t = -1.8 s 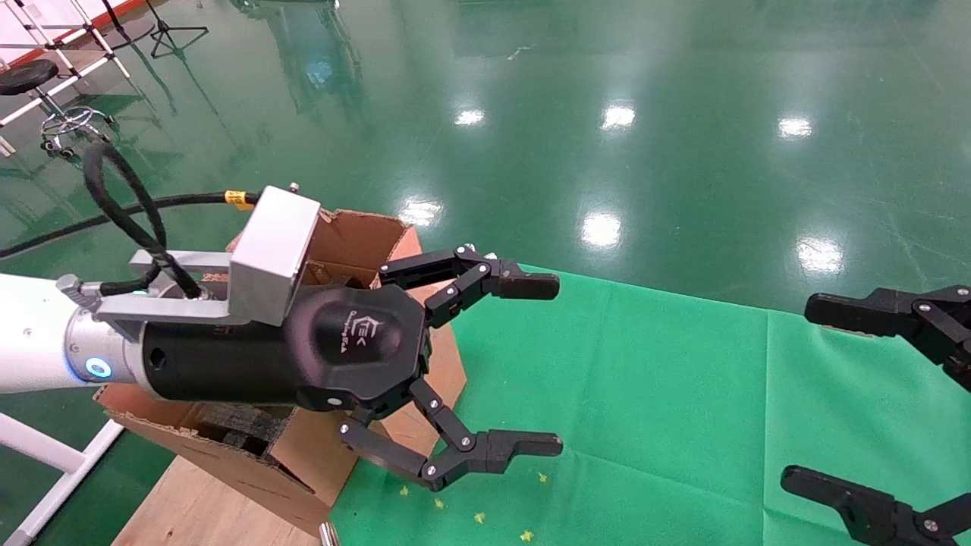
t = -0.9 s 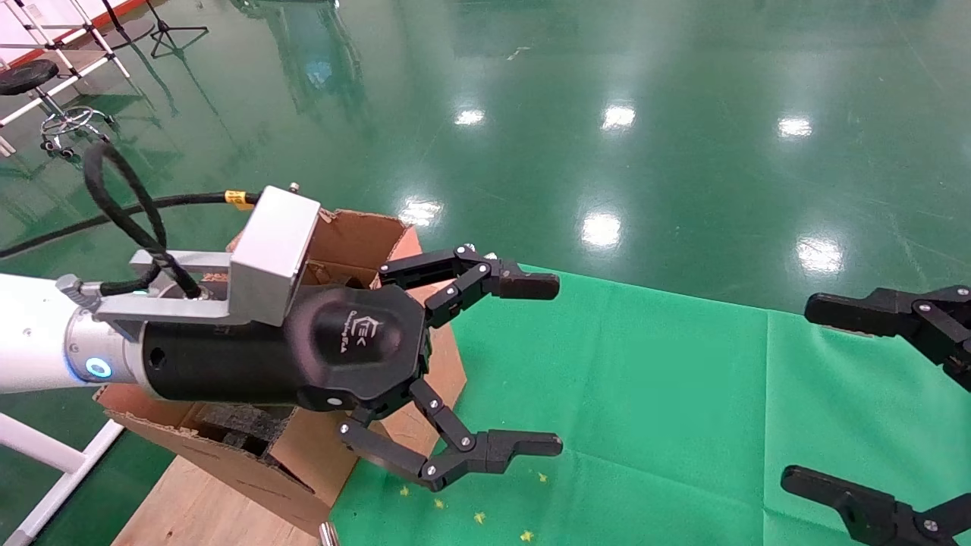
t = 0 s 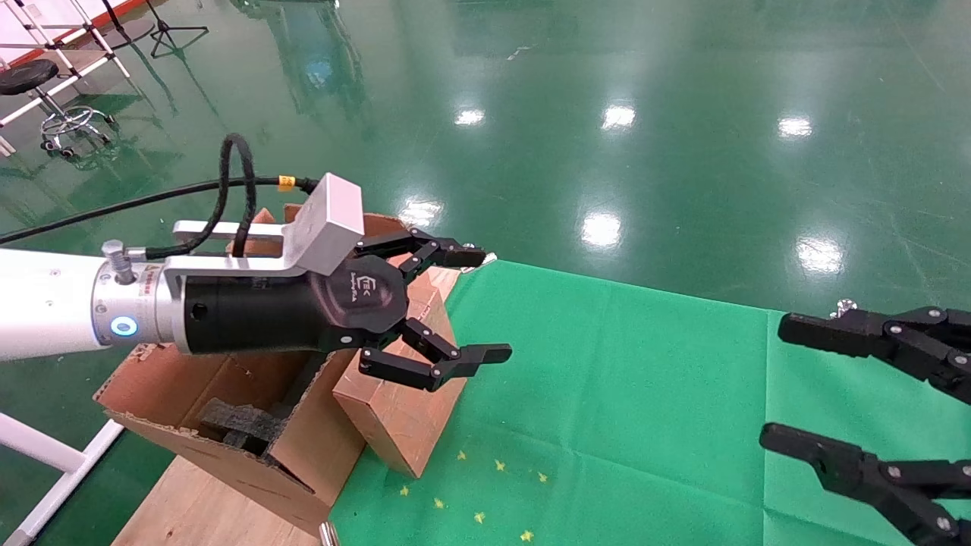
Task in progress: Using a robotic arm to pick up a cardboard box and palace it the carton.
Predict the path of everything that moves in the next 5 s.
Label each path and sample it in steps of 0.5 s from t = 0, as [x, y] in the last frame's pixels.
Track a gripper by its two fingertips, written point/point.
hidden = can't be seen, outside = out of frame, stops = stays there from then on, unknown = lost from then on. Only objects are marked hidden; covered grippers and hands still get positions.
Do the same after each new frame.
small brown cardboard box: [401, 379] [401, 379] [401, 379] [401, 379] [401, 379] [396, 352] [384, 283] [372, 214] [308, 235] [230, 279] [223, 311]
robot's left gripper: [490, 335]/[472, 261] [436, 304]/[407, 257] [429, 335]/[396, 297] [434, 344]/[400, 306] [435, 334]/[401, 296] [436, 332]/[404, 298] [434, 321]/[412, 298] [399, 194]/[384, 181] [278, 121]/[262, 107] [240, 220]/[225, 208] [243, 265]/[229, 254]
robot's right gripper: [931, 495]/[942, 372] [912, 450]/[918, 399] [910, 429]/[911, 417] [910, 427]/[911, 419] [910, 427]/[911, 418] [911, 439]/[914, 407] [922, 478]/[932, 380] [948, 518]/[959, 362] [959, 532]/[969, 357] stops

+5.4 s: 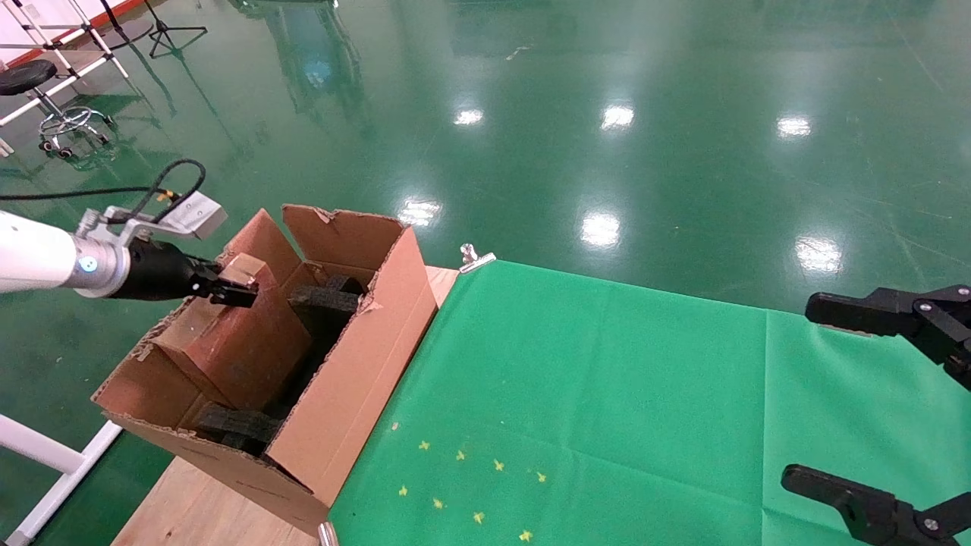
small brown cardboard box: [232, 334] [238, 355] [237, 362] [254, 352] [273, 369] [284, 384] [284, 384] [284, 384] [284, 384] [284, 384] hidden
robot's left gripper: [254, 287]/[240, 277] [256, 318]/[243, 309] [255, 326]/[242, 318] [258, 330]/[239, 318] [293, 272]/[264, 250] [320, 226]/[287, 193] [358, 217]/[327, 180] [418, 222]/[391, 175] [481, 264]/[462, 198] [539, 375]/[533, 265] [556, 456]/[559, 313]

